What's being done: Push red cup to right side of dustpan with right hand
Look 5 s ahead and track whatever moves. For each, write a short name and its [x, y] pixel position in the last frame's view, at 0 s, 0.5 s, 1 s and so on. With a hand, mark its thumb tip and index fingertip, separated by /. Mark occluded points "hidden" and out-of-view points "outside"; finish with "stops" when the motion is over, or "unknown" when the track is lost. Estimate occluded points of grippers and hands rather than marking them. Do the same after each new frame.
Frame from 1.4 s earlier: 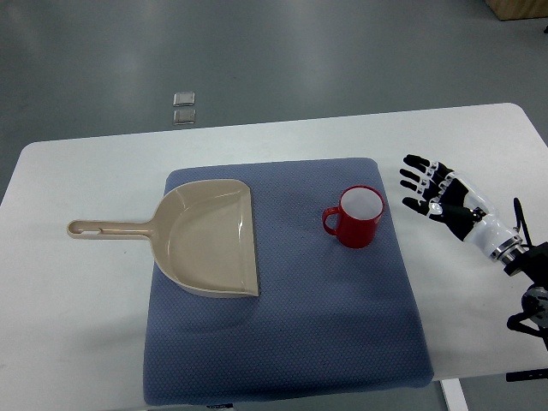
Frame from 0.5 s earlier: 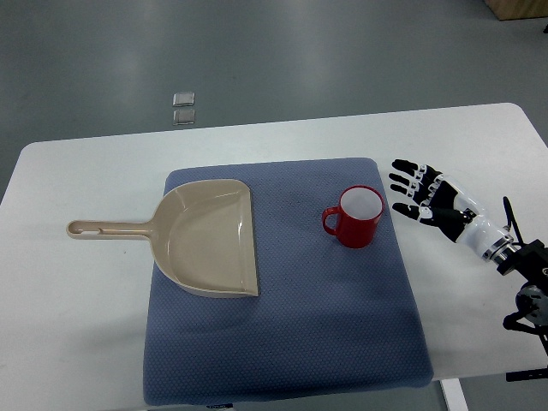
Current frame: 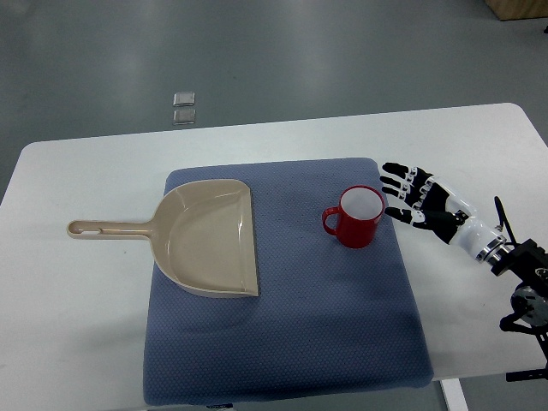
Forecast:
red cup: [356, 218] [355, 218] [353, 219] [352, 219] [354, 218] [354, 218] [350, 219] [344, 222] [332, 223] [324, 225] [314, 228]
five-fingered robot hand: [385, 211]/[383, 166] [376, 216]/[370, 170] [366, 221]/[358, 173] [356, 226]/[346, 176] [354, 226]/[345, 176] [348, 226]/[341, 176] [339, 226]/[334, 177] [330, 230]/[325, 180] [318, 231]/[314, 181] [308, 234]/[303, 185] [297, 237]/[292, 190]

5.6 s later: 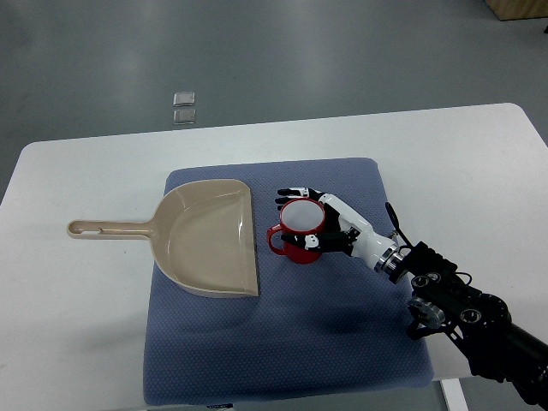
red cup: [299, 231] [293, 233] [288, 235] [285, 234] [282, 233] [277, 234] [270, 239] [262, 245] stops
five-fingered robot hand: [282, 237]/[277, 192] [276, 240]/[271, 195] [269, 243]/[265, 197] [266, 243]/[262, 197] [263, 242]/[259, 195] [258, 244]/[253, 197] [252, 249]/[246, 202] [244, 258]/[236, 209] stops

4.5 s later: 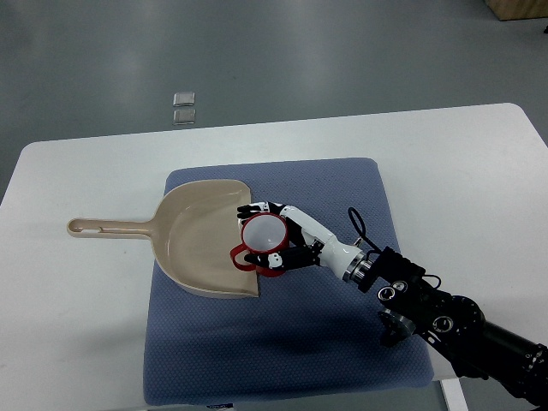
red cup: [263, 245] [264, 245] [264, 246] [265, 246] [265, 246] [268, 245] [273, 241] [279, 239] [272, 242] [277, 244] [277, 244]
five-fingered robot hand: [245, 258]/[237, 209] [245, 262]/[237, 210] [246, 266]/[237, 212] [246, 268]/[237, 212] [246, 267]/[238, 211] [251, 265]/[242, 210] [266, 257]/[258, 203] [283, 250]/[275, 197] [290, 251]/[282, 198] [306, 246]/[299, 195] [336, 203]/[341, 156]

